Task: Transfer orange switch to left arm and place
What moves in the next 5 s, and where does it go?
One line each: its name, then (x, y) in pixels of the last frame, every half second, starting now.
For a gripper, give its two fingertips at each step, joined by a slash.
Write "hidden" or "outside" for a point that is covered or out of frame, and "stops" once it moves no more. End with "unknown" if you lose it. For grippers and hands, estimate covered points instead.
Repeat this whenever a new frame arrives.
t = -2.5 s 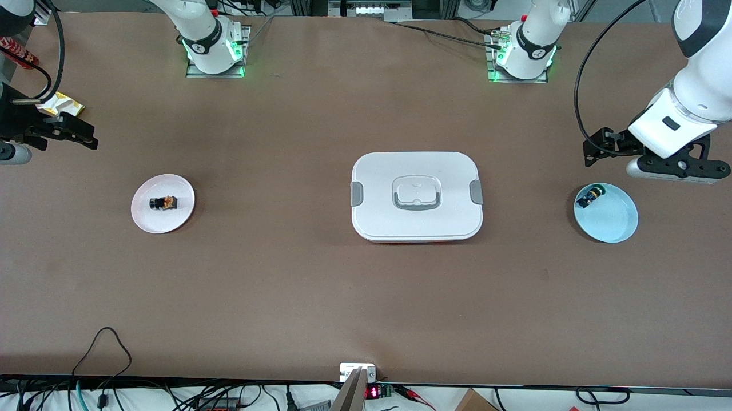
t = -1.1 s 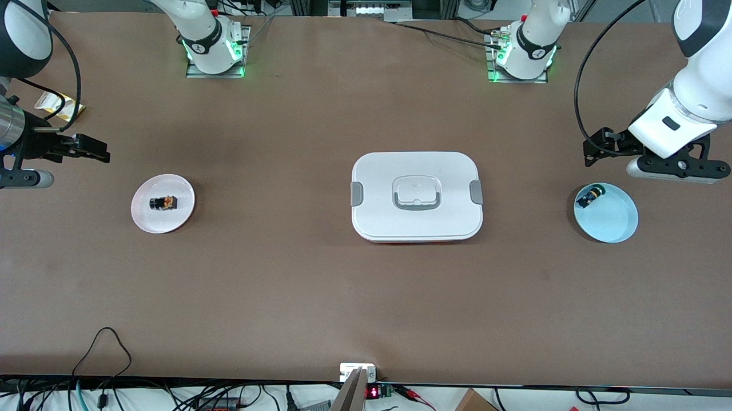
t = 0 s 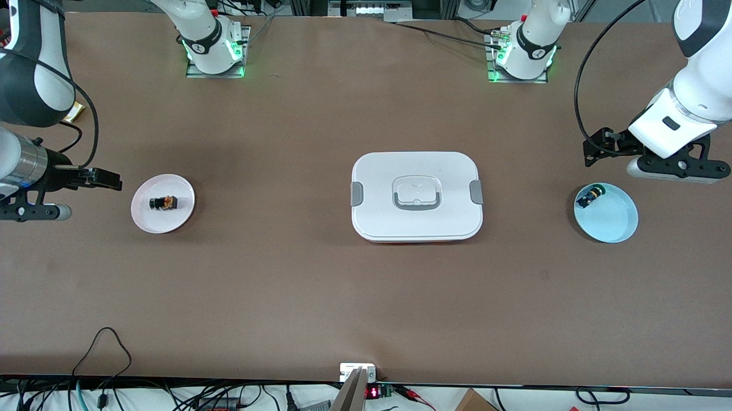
orange and black switch: (164, 203) (164, 203) (164, 203) (164, 203) (164, 203) (164, 203) (164, 203) (164, 203) (163, 203) (162, 203) (145, 205)
robot's right gripper: (78, 186)/(118, 187) (90, 204)/(127, 206) (112, 212)/(147, 212) (132, 210)/(164, 207) (135, 210)/(166, 206) (139, 209)/(169, 205) (145, 208)/(174, 204) (149, 205)/(177, 201) (152, 203)/(178, 199) (151, 205)/(173, 202) (133, 207)/(157, 203)

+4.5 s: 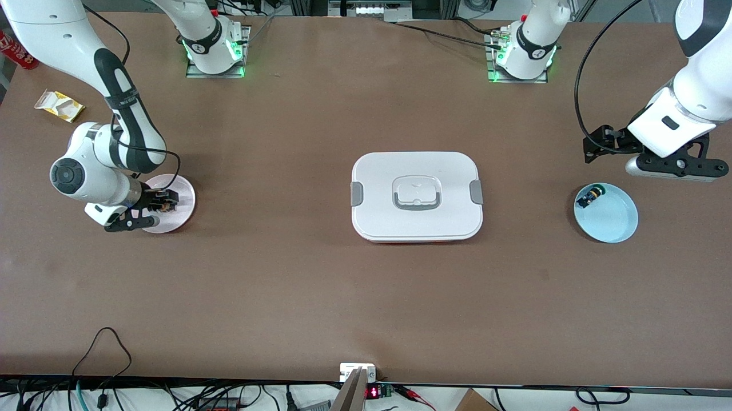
orange and black switch: (162, 203) (145, 205) (134, 208) (155, 210) (204, 209) (250, 200) (316, 179) (356, 165) (383, 161) (405, 158) (414, 155)
robot's left gripper: (587, 159)/(633, 164) (587, 159)/(633, 163) (587, 159)/(633, 163) (587, 159)/(633, 163) (587, 158)/(632, 163) (555, 130)/(595, 138) (508, 111)/(533, 123) (477, 138)/(490, 146) (468, 161)/(469, 168) (463, 170)/(459, 176) (447, 161)/(443, 169)
robot's right gripper: (151, 205)/(173, 202) (132, 207)/(156, 203) (120, 212)/(147, 204) (140, 219)/(165, 203) (201, 222)/(219, 197) (251, 220)/(261, 189) (334, 192)/(339, 158) (357, 185)/(362, 149) (393, 180)/(396, 145) (412, 175)/(417, 139) (421, 173)/(426, 137)

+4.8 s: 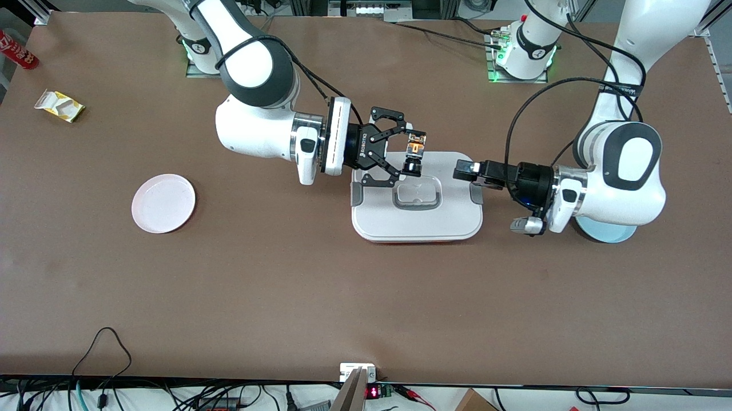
orange and black switch: (414, 155) (414, 155) (416, 154) (418, 154) (419, 154) (419, 154) (419, 154) (430, 156) (451, 157) (492, 160) (535, 163)
robot's left gripper: (456, 165)/(452, 172) (440, 157)/(435, 165) (408, 150)/(406, 158) (405, 150)/(405, 156) (405, 151)/(404, 155) (406, 151)/(405, 155) (406, 151)/(405, 156) (413, 154)/(413, 158) (438, 155)/(442, 161) (479, 155)/(488, 162) (526, 165)/(537, 176)
robot's right gripper: (421, 173)/(426, 137) (421, 173)/(426, 137) (422, 172)/(427, 136) (423, 172)/(428, 137) (423, 172)/(429, 137) (424, 174)/(431, 132) (425, 173)/(434, 125) (418, 180)/(427, 132) (407, 188)/(416, 140) (373, 196)/(378, 147) (326, 209)/(328, 160)

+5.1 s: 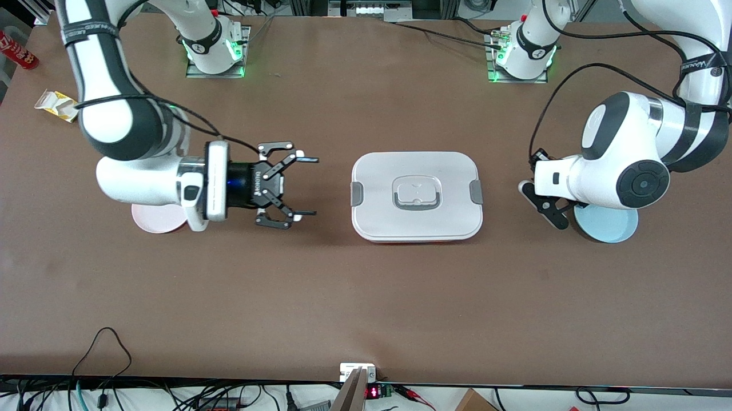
orange and black switch: (541, 163) hidden hidden hidden hidden (609, 224) stops
robot's left gripper: (533, 167)/(543, 178) (582, 190)/(591, 202) (605, 204)/(611, 216) (601, 214)/(606, 227) (604, 210)/(610, 234) (618, 191)/(626, 222) (600, 167)/(622, 196) (578, 150)/(611, 165) (593, 174)/(635, 183) (590, 169)/(634, 171) (596, 168)/(640, 170)
robot's right gripper: (318, 211)/(320, 162) (254, 217)/(257, 174) (205, 208)/(217, 180) (179, 165)/(203, 159) (104, 145)/(145, 145) (42, 145)/(83, 152) (53, 148)/(97, 154) (60, 148)/(102, 153) (59, 139)/(104, 142) (61, 142)/(106, 144) (62, 145)/(107, 147)

